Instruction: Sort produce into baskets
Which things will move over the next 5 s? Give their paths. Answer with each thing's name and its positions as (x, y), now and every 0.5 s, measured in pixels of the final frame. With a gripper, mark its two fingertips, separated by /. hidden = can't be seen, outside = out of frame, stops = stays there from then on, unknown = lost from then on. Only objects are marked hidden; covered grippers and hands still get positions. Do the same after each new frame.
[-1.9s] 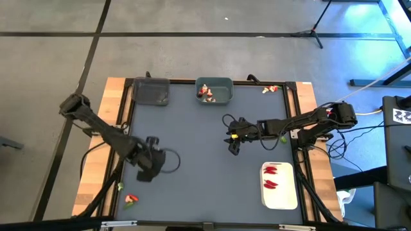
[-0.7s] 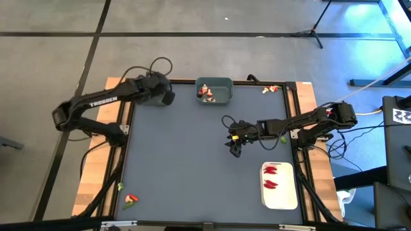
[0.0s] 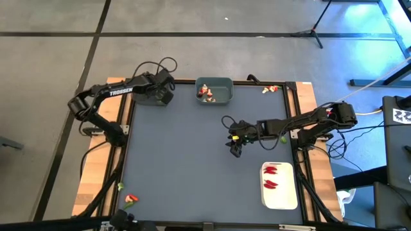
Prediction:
green broccoli floret: hidden hidden hidden hidden hidden hidden (250, 121) (228, 132) (222, 131) (219, 131) (217, 131)
robot's left gripper: (156, 86)/(161, 89) (160, 90)/(165, 95) (173, 102)/(176, 108) (176, 107)/(179, 113) (181, 107)/(184, 114) (182, 108)/(184, 115) (195, 114)/(197, 121) (210, 121)/(211, 128) (216, 128)/(215, 134) (219, 130)/(219, 135) (220, 131)/(220, 133)
robot's right gripper: (225, 144)/(228, 138) (227, 145)/(229, 138) (253, 130)/(258, 124) (269, 128)/(275, 123) (274, 130)/(280, 126) (275, 129)/(276, 128) (253, 128)/(254, 127) (227, 134)/(228, 133) (221, 134)/(221, 132) (218, 134)/(218, 133) (216, 134)/(216, 132)

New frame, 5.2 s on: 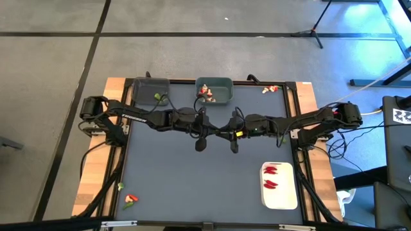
green broccoli floret: (217, 131) hidden hidden hidden hidden hidden (152, 96) stops
robot's left gripper: (220, 132)/(220, 132) (205, 120)/(206, 121) (176, 97)/(177, 98) (156, 90)/(156, 90) (150, 89)/(152, 90) (152, 89)/(156, 93) (157, 87)/(161, 91) (159, 87)/(163, 91) (161, 86)/(165, 90) stops
robot's right gripper: (216, 135)/(216, 131) (227, 138)/(228, 131) (254, 130)/(259, 125) (269, 131)/(274, 126) (272, 135)/(277, 130) (275, 138)/(281, 134) (278, 142)/(283, 138) (284, 142)/(285, 140) (280, 140)/(280, 140) (279, 148)/(282, 141) (281, 149)/(283, 140)

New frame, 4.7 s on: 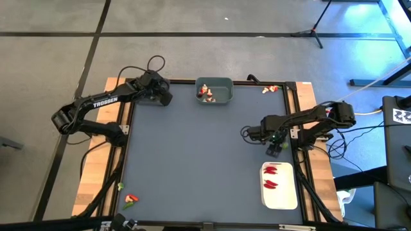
green broccoli floret: (284, 145) (284, 144) (285, 144) (285, 144) (285, 144) (259, 139) (233, 134) (212, 129) (210, 127) (209, 129) (207, 130)
robot's left gripper: (162, 86)/(166, 90) (162, 86)/(166, 90) (162, 86)/(166, 89) (162, 86)/(166, 89) (163, 85)/(167, 89) (166, 85)/(170, 89) (182, 104)/(184, 110) (193, 113)/(194, 121) (205, 127)/(205, 137) (208, 128)/(207, 138) (208, 132)/(208, 135)
robot's right gripper: (279, 149)/(282, 139) (281, 148)/(283, 139) (285, 149)/(287, 140) (286, 149)/(286, 140) (283, 145)/(283, 145) (268, 143)/(268, 142) (225, 135)/(225, 135) (211, 130)/(211, 129) (209, 128)/(209, 127) (207, 132)/(207, 131) (207, 132)/(207, 131)

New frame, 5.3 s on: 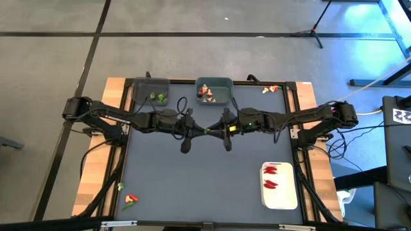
green broccoli floret: (207, 131) (187, 114) hidden hidden hidden (152, 91) stops
robot's left gripper: (207, 133)/(207, 134) (188, 115)/(188, 116) (164, 91)/(165, 92) (154, 88)/(156, 89) (159, 93)/(164, 97) (168, 127)/(169, 132) (158, 157)/(157, 162) (149, 174)/(148, 180) (144, 189)/(142, 195) (136, 195)/(133, 201) (137, 197)/(137, 198)
robot's right gripper: (207, 133)/(207, 130) (230, 144)/(231, 138) (228, 142)/(229, 137) (226, 145)/(228, 139) stops

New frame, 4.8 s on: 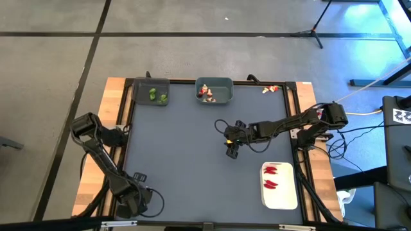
red chili pepper: hidden hidden (172, 159) (190, 144) (204, 134) (214, 139) (230, 155) (247, 170) (254, 175) (262, 181) (268, 185)
robot's left gripper: (136, 196)/(134, 200) (142, 190)/(142, 191) (166, 166)/(166, 167) (192, 144)/(192, 145) (206, 133)/(206, 134) (208, 134)/(208, 135) (203, 128)/(204, 136) (199, 129)/(198, 137) stops
robot's right gripper: (224, 144)/(226, 138) (224, 144)/(226, 138) (221, 144)/(222, 138) (207, 142)/(207, 137) (203, 143)/(202, 137) (202, 140)/(202, 139) (209, 144)/(209, 143) (245, 175)/(245, 175) (276, 189)/(276, 188) (276, 186)/(277, 185) (277, 189)/(280, 183)

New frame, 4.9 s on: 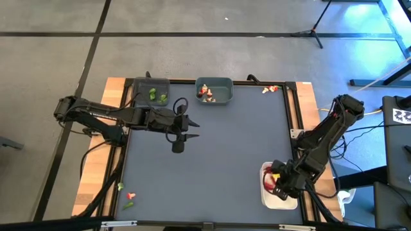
red and white mushroom: (131, 195) (131, 195) (131, 195) (131, 195) (131, 195) hidden hidden hidden hidden hidden (197, 119)
robot's left gripper: (200, 127)/(199, 135) (197, 129)/(197, 137) (180, 144)/(179, 152) (158, 163)/(156, 170) (141, 179)/(140, 187) (131, 191)/(130, 198) (130, 195)/(128, 202) (131, 195)/(131, 196) (136, 184)/(136, 184) (157, 160)/(157, 160) (184, 130)/(184, 131)
robot's right gripper: (277, 188)/(279, 183) (271, 188)/(273, 182) (250, 162)/(252, 155) (235, 147)/(238, 139) (227, 145)/(229, 138) (226, 147)/(229, 139) stops

